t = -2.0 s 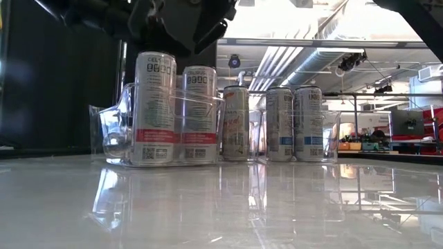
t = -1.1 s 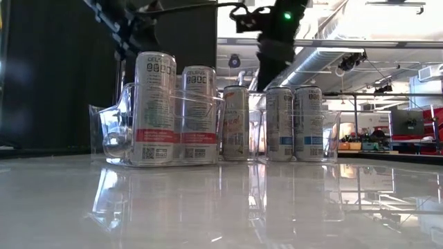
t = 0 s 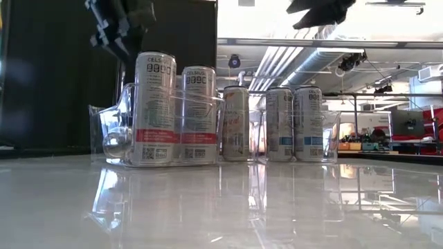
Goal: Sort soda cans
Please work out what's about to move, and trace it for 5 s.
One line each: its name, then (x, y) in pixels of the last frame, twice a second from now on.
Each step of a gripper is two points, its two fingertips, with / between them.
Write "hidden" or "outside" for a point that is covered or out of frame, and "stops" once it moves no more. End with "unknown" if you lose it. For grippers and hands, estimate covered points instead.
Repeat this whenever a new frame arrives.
clear plastic bin: (158, 127) (158, 127) (158, 127) (158, 127) (158, 127) (157, 127) (153, 127) (151, 128) stops
white can with red stripe: (154, 109) (154, 109) (154, 109) (154, 109) (154, 109) (152, 109) (142, 110) (136, 111) (129, 112) stops
white can with red stripe: (199, 115) (199, 115) (199, 115) (199, 115) (199, 115) (197, 115) (190, 115) (184, 115) (178, 115) stops
robot's left gripper: (134, 64)/(140, 63) (128, 105)/(146, 102) (130, 129)/(153, 126) (128, 106)/(149, 103) (103, 81)/(117, 81) (90, 117)/(101, 119) (111, 120)/(112, 120) (132, 118)/(133, 118) (142, 105)/(147, 106) (149, 73)/(155, 71) (150, 72)/(159, 70)
robot's right gripper: (285, 13)/(291, 27) (282, 19)/(283, 35) (286, 20)/(287, 36) (286, 18)/(287, 36) (285, 17)/(287, 36) (285, 15)/(286, 35) (283, 9)/(285, 31) (282, 8)/(285, 32) (278, 15)/(283, 38) (275, 24)/(282, 43) (276, 24)/(281, 42)

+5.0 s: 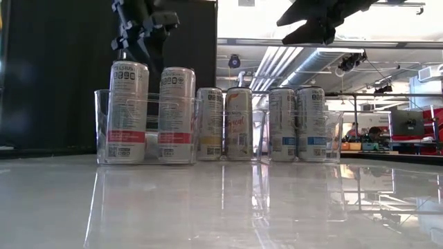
robot's left gripper: (150, 70)/(159, 68) (145, 85)/(161, 82) (155, 107)/(169, 106) (158, 96)/(170, 94) (153, 78)/(158, 69) (147, 82)/(147, 67) (149, 76)/(147, 59) (142, 77)/(141, 64) (144, 92)/(144, 84) (144, 93)/(144, 84) (148, 85)/(149, 76)
robot's right gripper: (276, 24)/(281, 42) (277, 23)/(281, 42) (278, 22)/(280, 41) (278, 22)/(280, 42) (238, 1)/(235, 29) (179, 53)/(188, 66) (159, 57)/(172, 69) (159, 73)/(174, 84) (162, 86)/(176, 95) (172, 79)/(180, 86) (162, 79)/(170, 87)

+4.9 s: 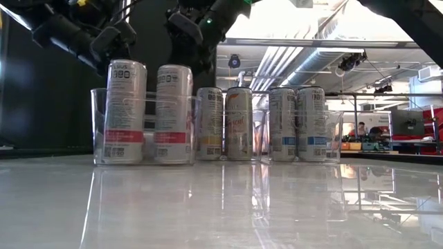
robot's left gripper: (147, 87)/(148, 78) (144, 81)/(146, 73) (140, 86)/(142, 78) (135, 91)/(137, 84) (139, 101)/(138, 91) (149, 102)/(147, 92) (152, 110)/(150, 98) (148, 116)/(144, 108) (153, 109)/(149, 103) (144, 121)/(141, 115) (152, 116)/(150, 111)
robot's right gripper: (163, 78)/(171, 86) (159, 74)/(166, 86) (156, 63)/(166, 78) (162, 48)/(172, 60) (217, 59)/(224, 55) (229, 83)/(235, 80) (190, 54)/(196, 66) (158, 60)/(168, 75) (157, 68)/(168, 83) (156, 73)/(165, 87) (157, 68)/(161, 77)

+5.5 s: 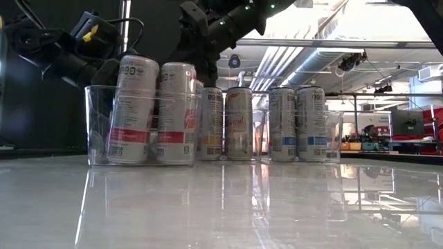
white can with red stripe: (186, 119) (165, 118) (165, 118) (165, 118) (166, 118) (166, 118) (166, 118) hidden hidden hidden (179, 118)
robot's left gripper: (161, 113)/(160, 108) (147, 106)/(145, 100) (137, 98)/(138, 94) (132, 107)/(138, 101) (130, 135)/(141, 131) (128, 143)/(138, 142) (127, 141)/(135, 138) (132, 120)/(137, 118) (142, 128)/(156, 121) (130, 143)/(147, 142) (132, 145)/(144, 145)
robot's right gripper: (164, 68)/(169, 77) (156, 58)/(162, 68) (180, 57)/(186, 66) (206, 67)/(209, 74) (217, 74)/(216, 80) (211, 70)/(211, 76) (218, 71)/(217, 78) (227, 76)/(225, 82) (222, 73)/(221, 79) (216, 69)/(215, 76) (208, 64)/(208, 71)

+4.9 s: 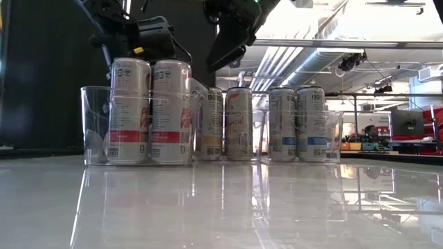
white can with red stripe: (129, 111) (125, 111) (123, 111) (123, 111) (124, 111) (124, 111) (124, 111) (125, 111) (125, 111) (125, 111) (120, 110)
white can with red stripe: (180, 118) (176, 118) (174, 118) (173, 119) (170, 121) hidden hidden hidden hidden hidden hidden
robot's left gripper: (132, 144)/(145, 143) (133, 136)/(144, 135) (135, 122)/(144, 119) (136, 131)/(147, 129) (131, 143)/(147, 144) (136, 142)/(146, 142) (143, 120)/(145, 120) (143, 103)/(148, 101) (135, 90)/(138, 87) (133, 100)/(134, 99) (126, 83)/(127, 83)
robot's right gripper: (208, 64)/(208, 71) (219, 71)/(218, 78) (227, 77)/(226, 83) (217, 72)/(217, 78) (216, 71)/(216, 77) (215, 70)/(216, 77) (218, 72)/(218, 78) (218, 72)/(217, 78) (169, 44)/(175, 52) (158, 70)/(163, 81) (162, 94)/(168, 106)

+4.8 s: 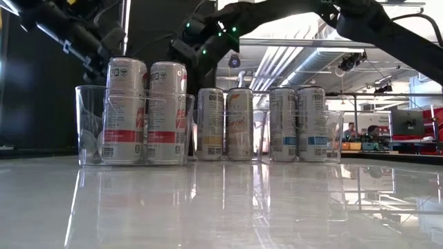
white can with red stripe: (125, 111) (113, 109) stops
white can with red stripe: hidden (147, 128) (144, 123) (141, 118) stops
robot's left gripper: (133, 81)/(134, 80) (123, 86)/(124, 85) (126, 82)/(126, 81) (125, 88)/(125, 87) (118, 105)/(119, 104) (116, 114)/(116, 113) (122, 109)/(121, 108) (127, 103)/(127, 101) (136, 101)/(136, 101) (128, 96)/(128, 96) (122, 98)/(122, 98)
robot's right gripper: (161, 93)/(167, 103) (159, 82)/(162, 99) (152, 51)/(152, 75) (130, 30)/(128, 55) (137, 39)/(143, 53) (130, 45)/(137, 61) (146, 60)/(152, 79) (136, 61)/(144, 77) (133, 67)/(141, 83) (134, 71)/(145, 86) (142, 65)/(151, 80)

